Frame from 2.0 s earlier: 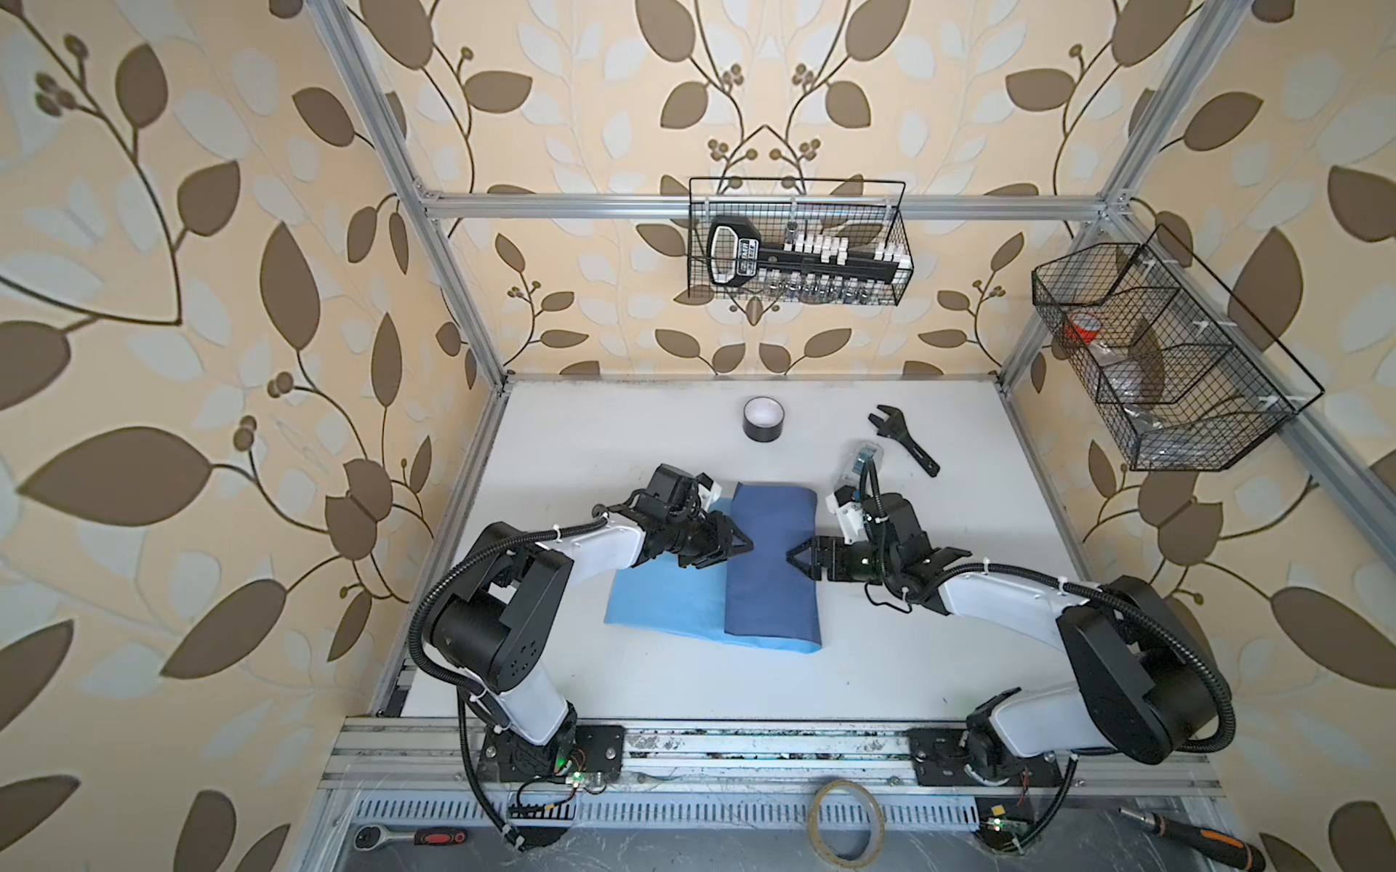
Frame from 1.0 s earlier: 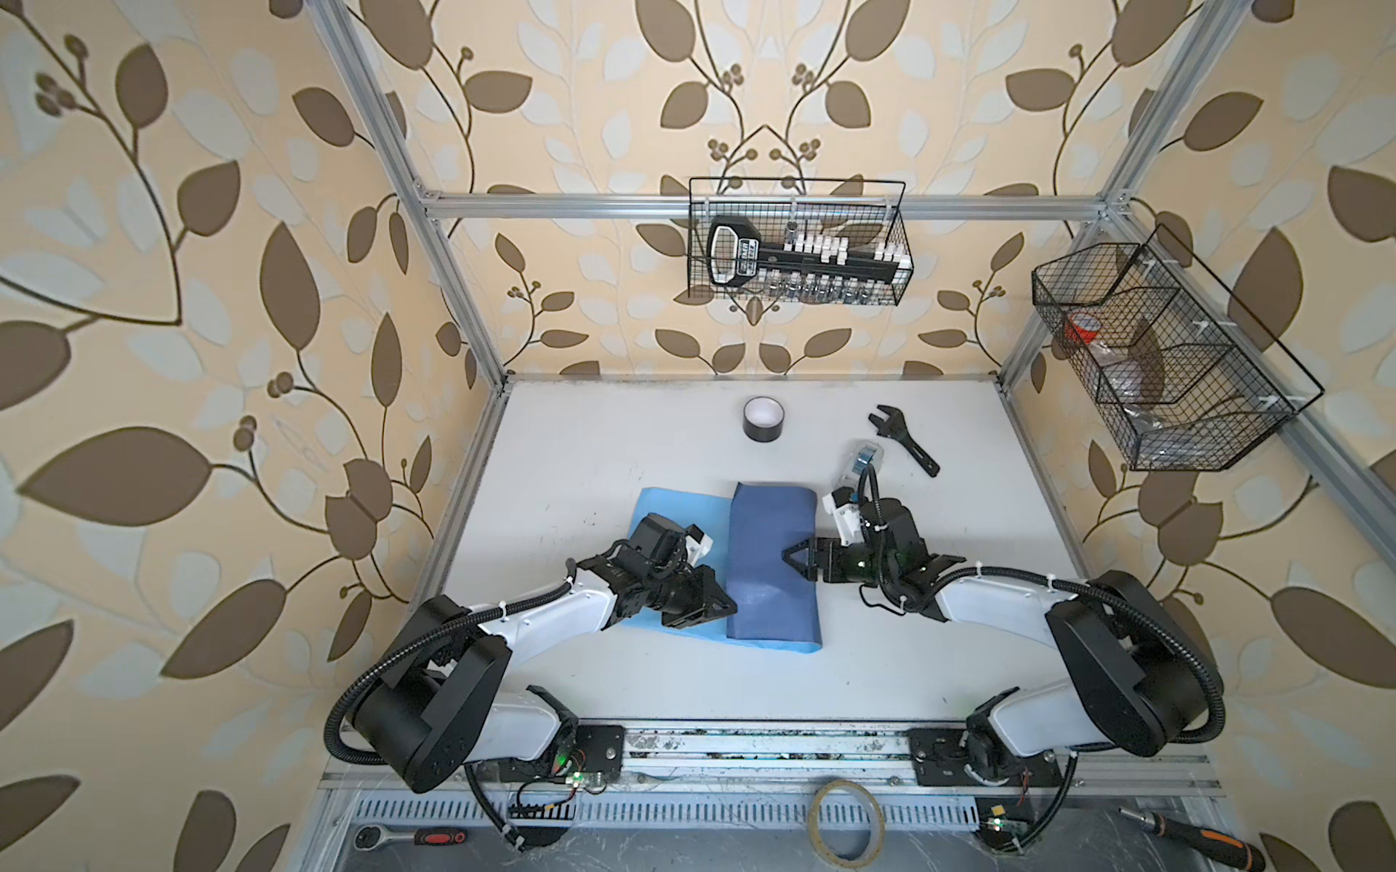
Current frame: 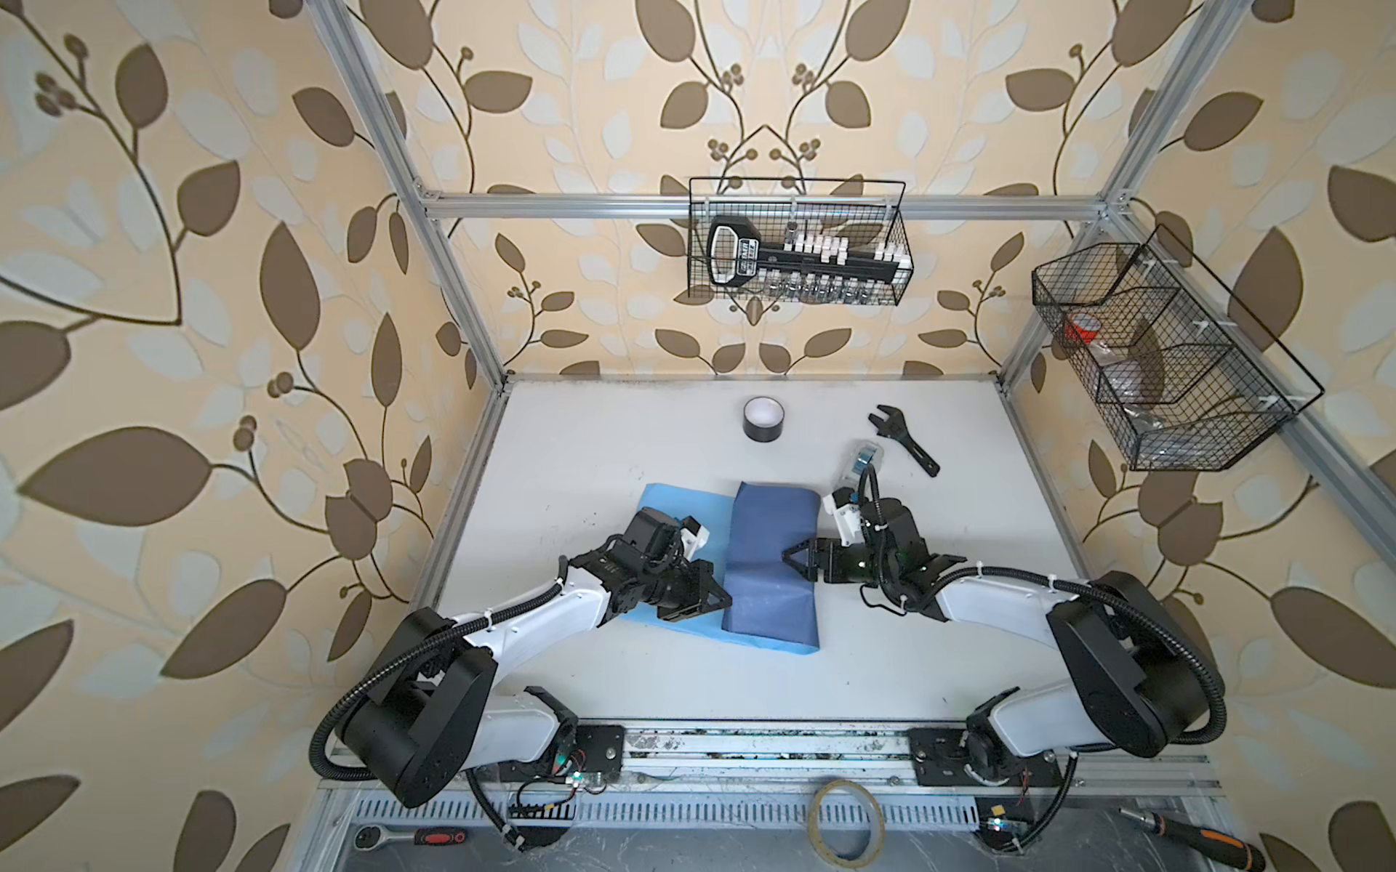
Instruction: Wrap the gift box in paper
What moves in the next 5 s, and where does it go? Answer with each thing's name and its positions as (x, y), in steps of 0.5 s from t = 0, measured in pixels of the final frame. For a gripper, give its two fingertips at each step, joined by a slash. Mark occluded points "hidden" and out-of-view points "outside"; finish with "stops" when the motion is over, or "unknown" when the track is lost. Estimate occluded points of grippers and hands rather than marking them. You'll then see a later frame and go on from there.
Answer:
left gripper: (729, 606)/(733, 599) (735, 580)/(739, 571) (745, 564)/(748, 556) (755, 547)/(757, 541) (756, 548)/(758, 542) (757, 549)/(759, 542) (757, 547)/(759, 541) (757, 547)/(759, 541) (757, 547)/(759, 541) (756, 547)/(758, 541) (704, 551)/(708, 541)
right gripper: (783, 552)/(783, 558) (783, 552)/(783, 558) (790, 543)/(790, 549) (796, 534)/(796, 541) (792, 530)/(792, 537) (793, 528)/(793, 534) (804, 529)/(804, 536) (807, 535)/(807, 541) stops

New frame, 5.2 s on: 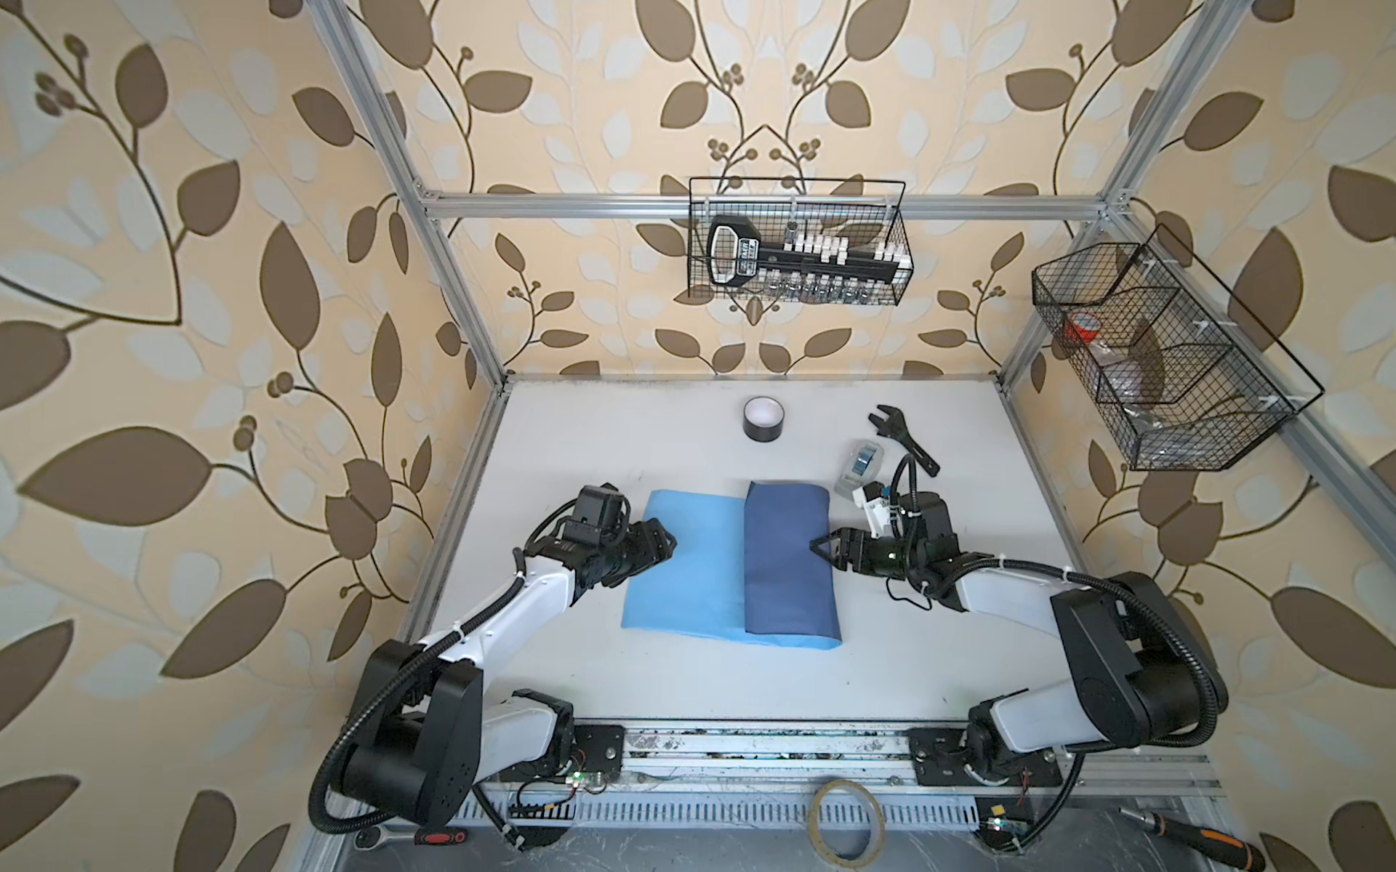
blue wrapping paper: (735, 565) (735, 565) (737, 562) (741, 562) (740, 562) (738, 562) (735, 562) (736, 562) (744, 558) (754, 558) (765, 558)
left gripper: (670, 554)/(676, 541) (650, 595)/(657, 584) (661, 595)/(667, 584) (670, 566)/(678, 555) (670, 545)/(679, 535) (668, 534)/(675, 527) (667, 538)/(673, 531) (665, 541)/(669, 534) (678, 533)/(682, 526) (706, 537)/(710, 530) (735, 540)/(738, 534)

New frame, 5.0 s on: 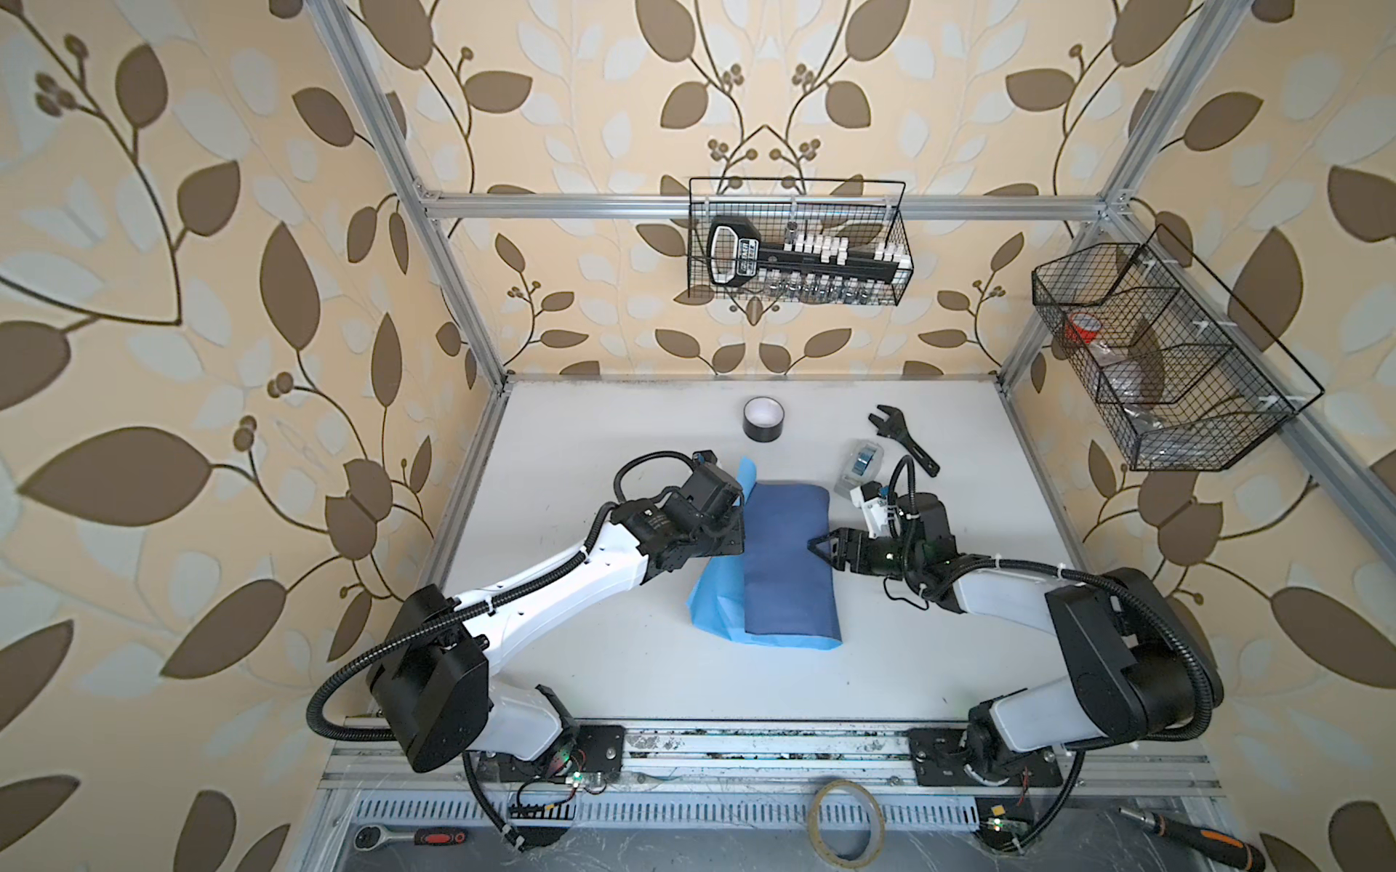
left gripper: (737, 541)/(739, 534) (732, 538)/(734, 531) (754, 535)/(757, 528) (797, 531)/(802, 525) (826, 535)/(831, 528) (832, 530)/(837, 524) (835, 530)/(840, 523) (827, 536)/(832, 529) (817, 542)/(823, 536) (803, 539)/(809, 533) (800, 541)/(805, 533)

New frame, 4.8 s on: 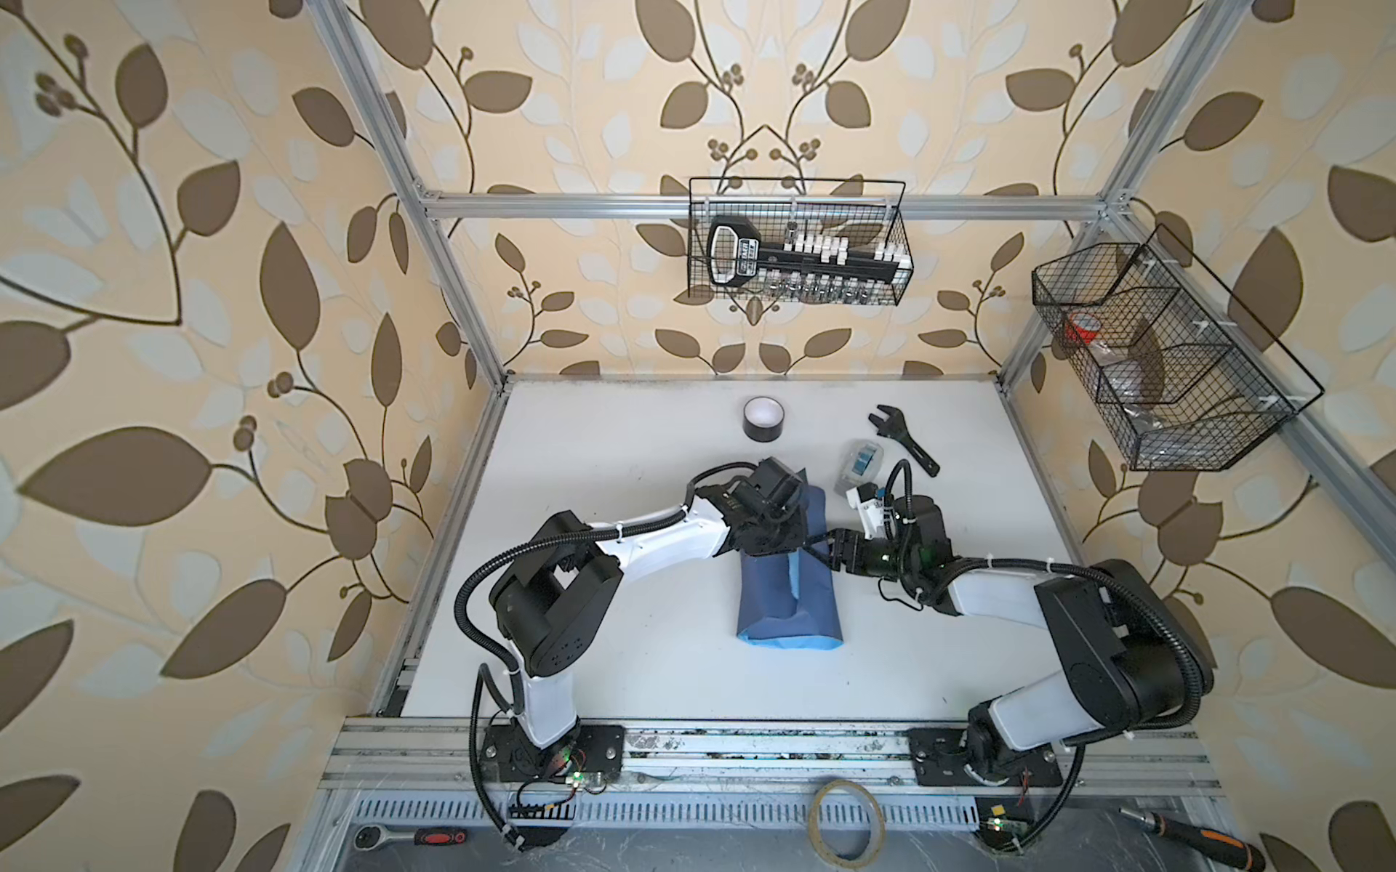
right gripper: (803, 541)/(803, 547) (803, 541)/(803, 547) (803, 541)/(803, 547) (803, 541)/(803, 547) (803, 541)/(803, 547) (803, 541)/(803, 547) (817, 541)/(818, 551) (829, 539)/(831, 551) (826, 534)/(828, 542) (814, 541)/(814, 547) (814, 541)/(814, 547)

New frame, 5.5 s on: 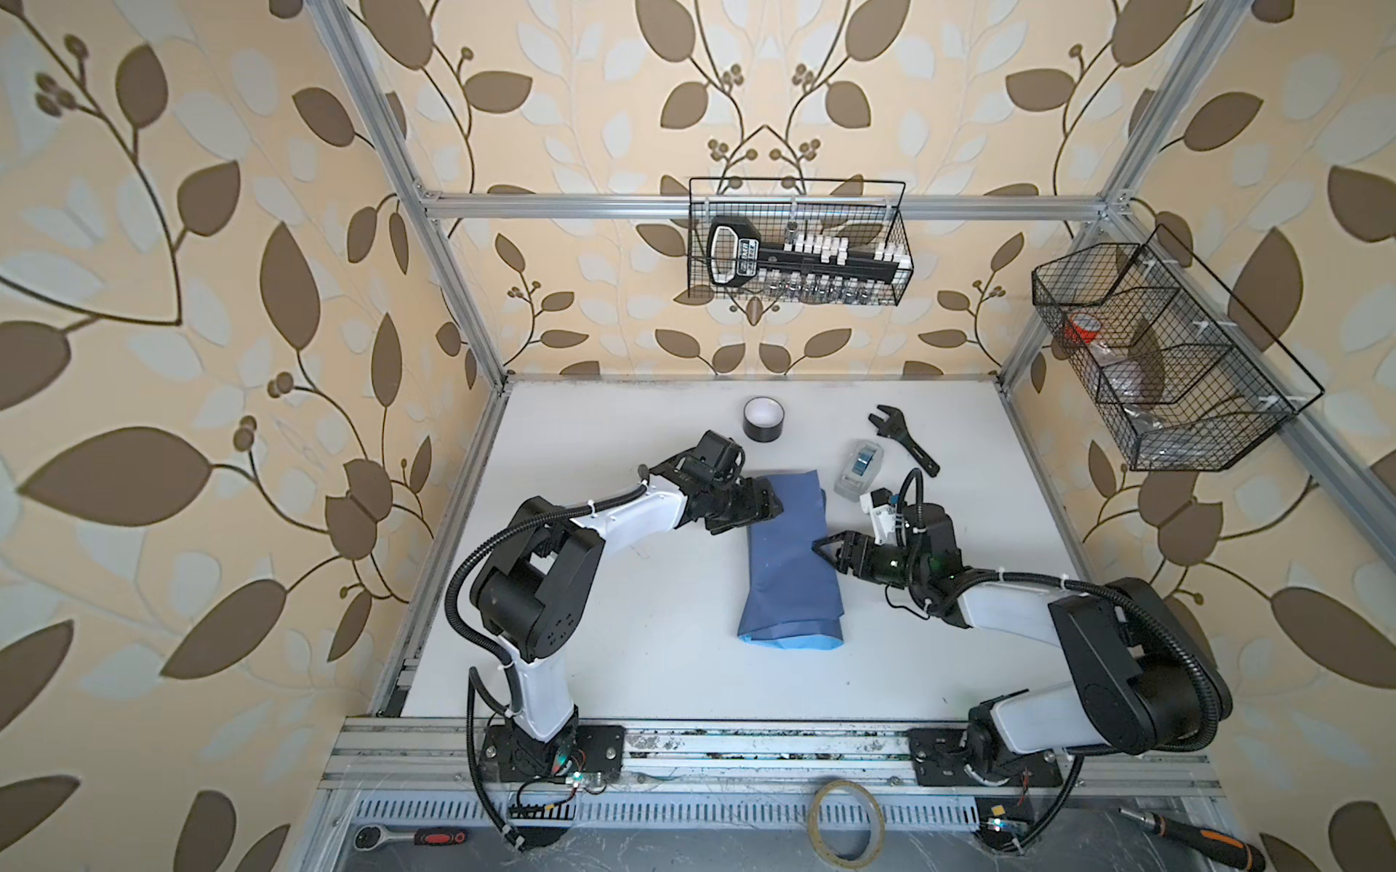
blue wrapping paper: (790, 560) (790, 560) (790, 560) (790, 560) (790, 560) (787, 561) (782, 563) (780, 565) (767, 561) (750, 556) (750, 556)
left gripper: (779, 514)/(783, 504) (787, 493)/(785, 480) (772, 530)/(777, 521) (777, 541)/(780, 532) (779, 545)/(781, 536) (777, 546)/(779, 537) (773, 550)/(775, 541) (768, 554)/(770, 545) (754, 550)/(756, 542) (737, 545)/(739, 536) (737, 545)/(739, 536)
right gripper: (814, 541)/(814, 547) (814, 541)/(814, 547) (814, 541)/(814, 547) (818, 538)/(818, 546) (811, 536)/(811, 544) (801, 536)/(801, 544) (796, 537)/(796, 545) (791, 538)/(791, 545) (778, 534)/(778, 542) (788, 509)/(789, 518) (843, 468)/(845, 477)

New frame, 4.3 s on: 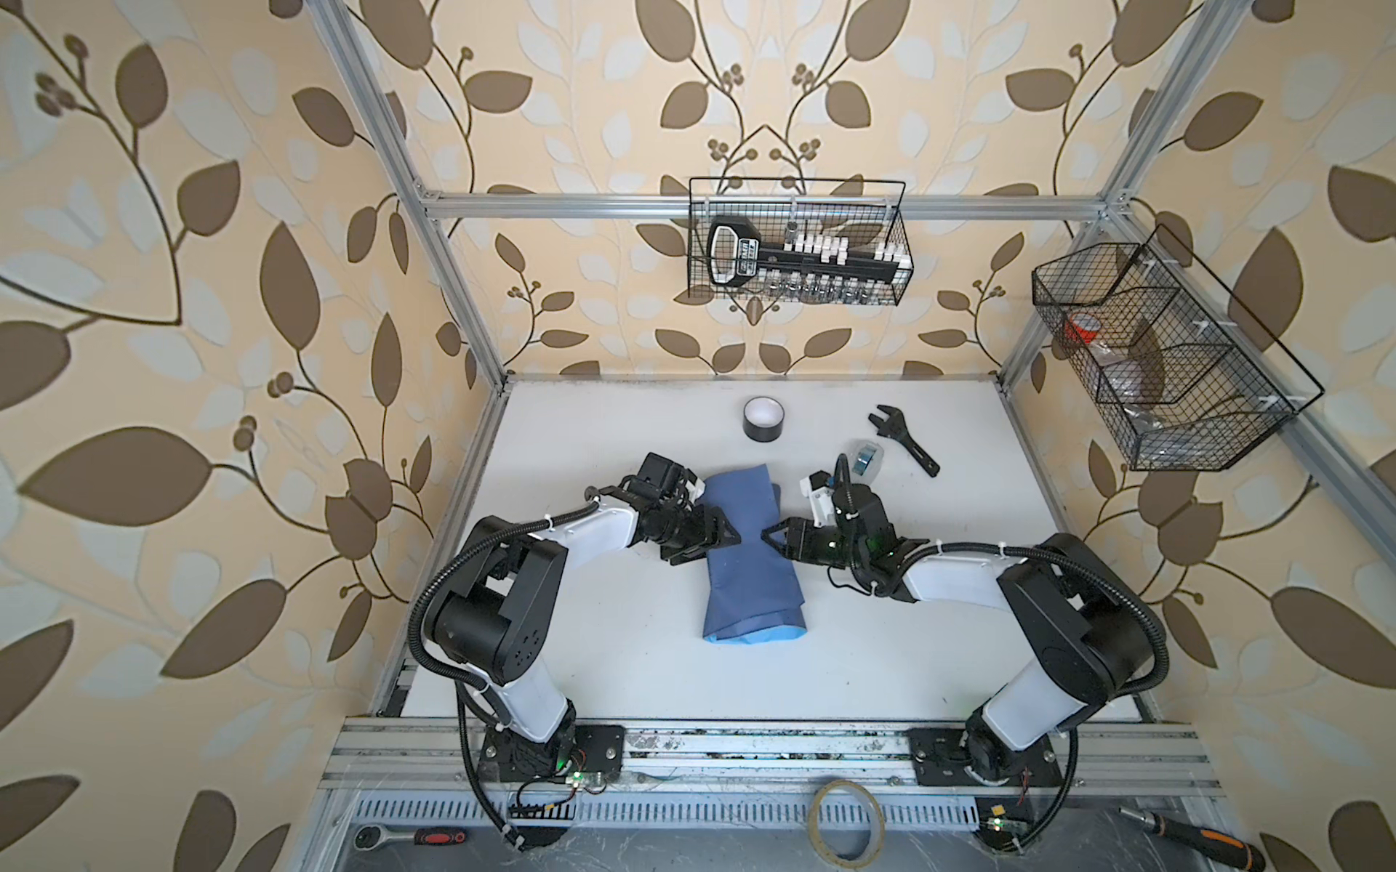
right gripper: (761, 530)/(761, 538) (828, 479)/(830, 488) (847, 466)/(849, 475) (854, 463)/(856, 472) (852, 465)/(854, 471) (846, 466)/(848, 473) (847, 465)/(849, 471) (851, 466)/(853, 473) (849, 465)/(852, 472) (848, 465)/(850, 472) (843, 476)/(845, 483)

